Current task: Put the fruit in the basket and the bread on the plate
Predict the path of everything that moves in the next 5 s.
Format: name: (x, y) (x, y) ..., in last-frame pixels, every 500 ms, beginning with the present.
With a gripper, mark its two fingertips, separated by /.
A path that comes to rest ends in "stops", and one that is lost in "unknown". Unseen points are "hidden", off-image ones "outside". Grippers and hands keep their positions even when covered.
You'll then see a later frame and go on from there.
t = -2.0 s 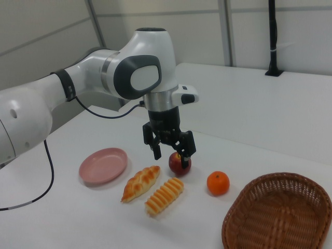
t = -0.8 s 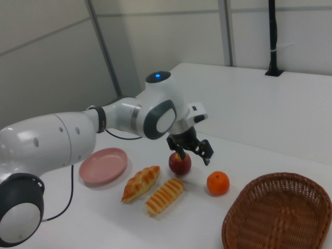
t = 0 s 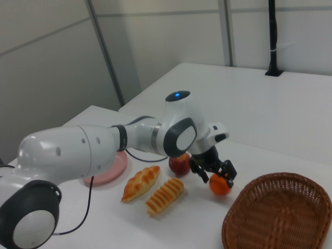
orange: (220, 184) (237, 184) (254, 184) (271, 184) (273, 194) (275, 205) (277, 215) stops
ridged bread roll: (164, 197) (164, 197) (164, 197) (164, 197) (164, 197) (164, 197) (164, 197) (164, 197) (164, 193) (162, 183) (131, 167)
gripper: (230, 186)/(208, 181) (233, 189)/(212, 187) (239, 168)/(221, 161) (280, 198)/(260, 186) (288, 224)/(266, 212) (290, 206)/(265, 193) (236, 161)/(215, 152) (187, 174)/(167, 167) (176, 194)/(157, 191) (173, 189)/(165, 187) (139, 162)/(133, 161)

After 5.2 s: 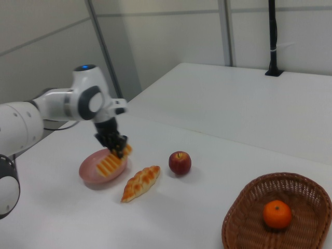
red apple: (180, 163) (180, 163) (180, 163) (180, 163) (180, 163) (180, 163) (205, 165) (243, 169) (275, 175) (285, 190) (295, 206)
gripper: (120, 157)/(115, 156) (103, 155)/(96, 154) (118, 148)/(103, 145) (157, 147)/(142, 142) (186, 152)/(170, 145) (189, 162)/(172, 157) (191, 171)/(176, 167) (222, 154)/(206, 146) (294, 202)/(275, 187) (306, 225)/(285, 210) (306, 225)/(283, 206)

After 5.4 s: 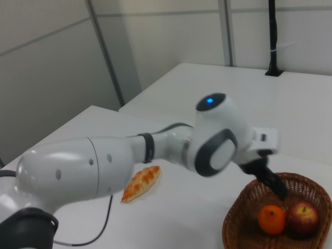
pointed braided bread: (141, 184) (141, 184) (141, 184) (141, 184) (141, 184) (140, 182) (140, 179) (127, 169) (112, 160) (108, 164) (104, 167)
gripper: (282, 196)/(262, 180) (208, 175)/(190, 168) (154, 175)/(136, 172) (139, 183)/(122, 182) (137, 188)/(123, 187) (132, 189)/(129, 189) (131, 186)/(130, 186) (123, 166)/(122, 166) (95, 161)/(94, 161) (92, 161)/(84, 161) (107, 143)/(90, 143)

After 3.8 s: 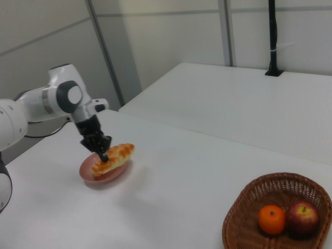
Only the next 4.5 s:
pointed braided bread: (113, 159) (109, 163) (106, 166) (103, 169) stops
gripper: (106, 161)/(105, 161) (89, 162)/(84, 162) (100, 152)/(86, 153) (126, 141)/(108, 138) (170, 161)/(150, 152) (180, 169)/(158, 159) (179, 169)/(157, 158) (178, 169)/(155, 159) (178, 170)/(155, 160) (178, 172)/(155, 162)

